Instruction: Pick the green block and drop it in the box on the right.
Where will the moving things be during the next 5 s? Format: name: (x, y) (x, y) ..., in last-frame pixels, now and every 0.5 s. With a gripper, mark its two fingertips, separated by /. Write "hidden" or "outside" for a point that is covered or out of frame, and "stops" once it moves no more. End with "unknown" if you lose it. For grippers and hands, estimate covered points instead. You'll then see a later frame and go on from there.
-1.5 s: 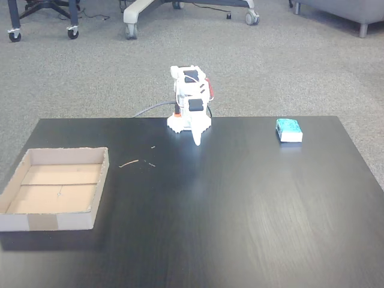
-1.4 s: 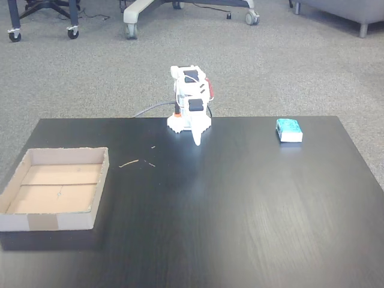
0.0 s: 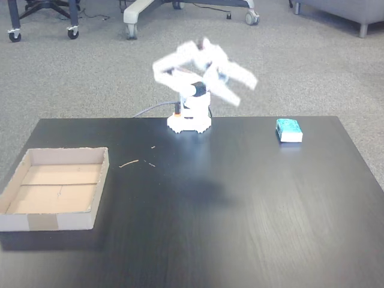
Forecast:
green and white block: (289, 130) (290, 130) (286, 129) (209, 86) (134, 109) (64, 150) (51, 167) (53, 178) (54, 188) stops
white robot gripper: (238, 105)/(254, 88) (266, 121)/(290, 119) (275, 131)/(297, 128) (206, 90)/(213, 85) (131, 113)/(136, 107) (59, 156)/(66, 147) (87, 159)/(92, 151) (140, 152)/(142, 147) (193, 145)/(192, 142) (195, 145)/(194, 142) (196, 145)/(196, 142)

